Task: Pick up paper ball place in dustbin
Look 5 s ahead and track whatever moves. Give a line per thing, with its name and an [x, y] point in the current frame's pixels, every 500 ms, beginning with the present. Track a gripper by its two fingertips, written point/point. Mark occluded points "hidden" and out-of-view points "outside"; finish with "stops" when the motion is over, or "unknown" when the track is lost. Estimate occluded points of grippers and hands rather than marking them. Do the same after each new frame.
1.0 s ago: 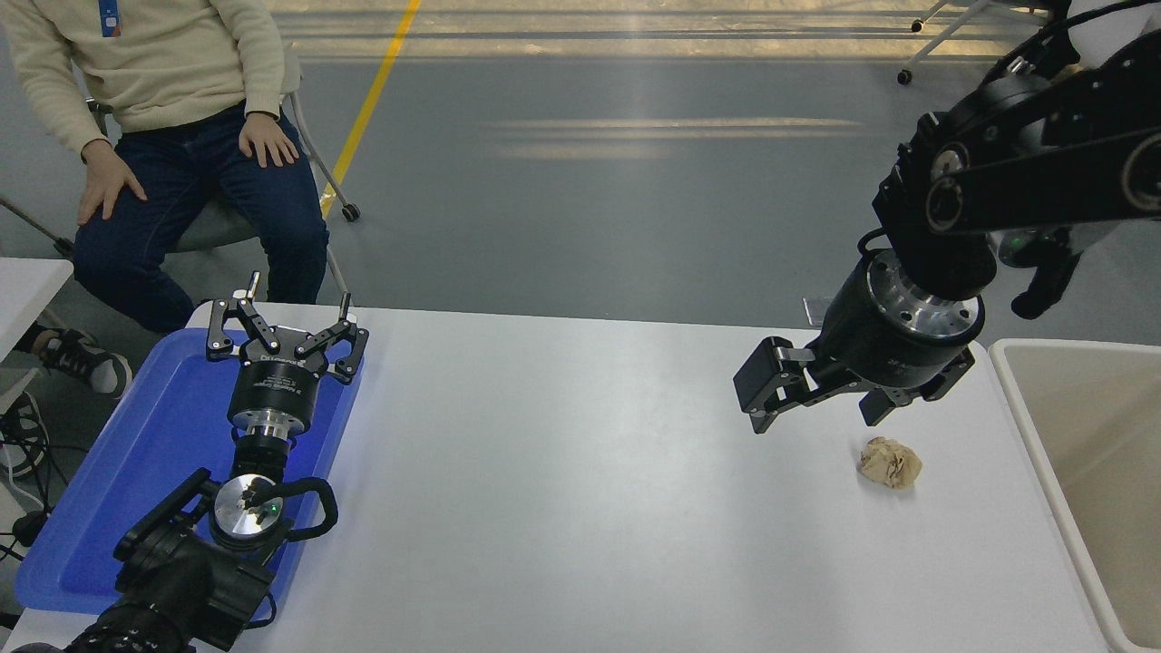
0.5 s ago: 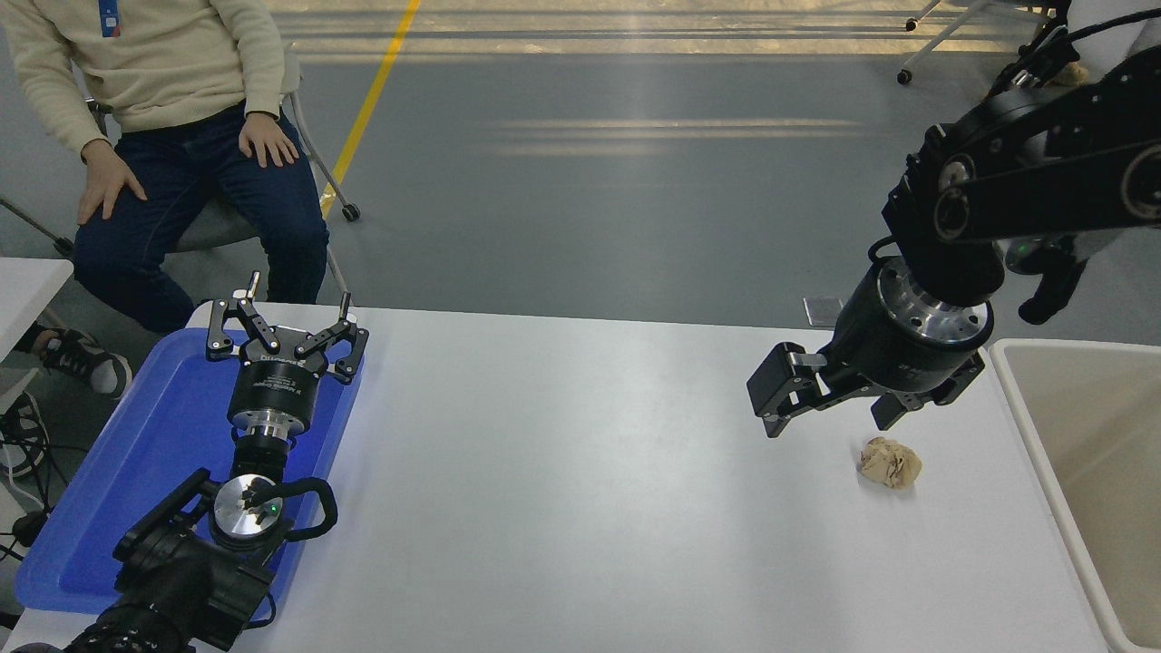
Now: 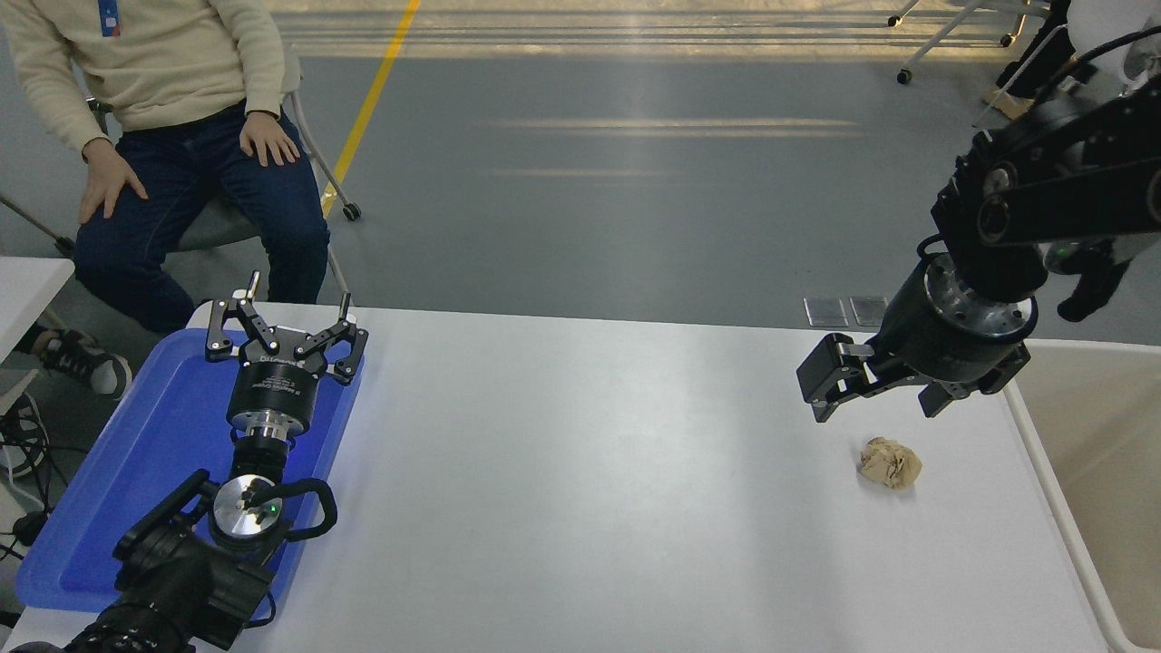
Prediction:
crumpled brown paper ball: [889, 463] [889, 463] [889, 463] [889, 463] [889, 463] [886, 462] [879, 460] [875, 454] [893, 418] [977, 338] [1019, 285]
robot's right gripper: [826, 410]/[925, 406] [930, 420]/[1025, 415] [951, 441]/[1035, 433] [901, 440]/[976, 437] [863, 443]/[933, 443] [857, 453]/[922, 454] [869, 461]/[900, 461] [881, 465]/[881, 465] [898, 419]/[898, 419] [993, 341]/[993, 341] [1036, 281]/[1036, 281]

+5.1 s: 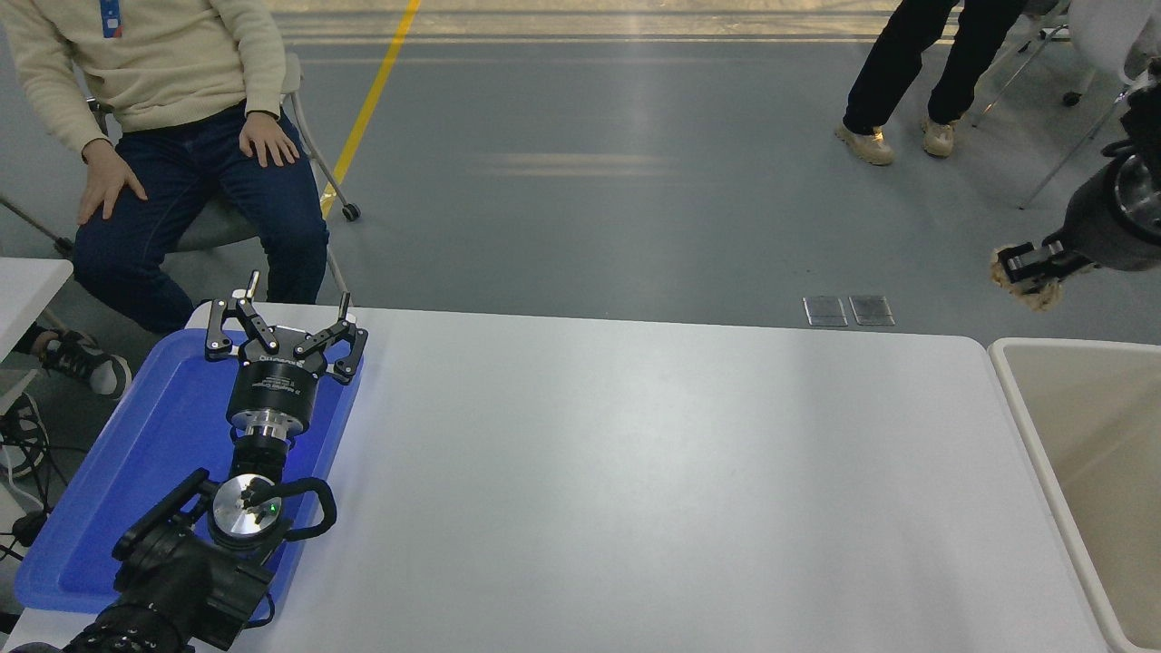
crumpled brown paper ball: [1025, 276] [1052, 295] [1152, 324] hidden hidden [1132, 474] [1099, 501] [1085, 522] hidden hidden hidden
robot's right gripper: [1040, 276]/[1040, 276] [1068, 296]/[1068, 296] outside outside outside [1141, 479]/[1141, 479] [1078, 487]/[1146, 516] [1083, 473]/outside [1075, 400]/[1142, 449] [993, 293]/[1005, 357] [864, 266]/[830, 328]

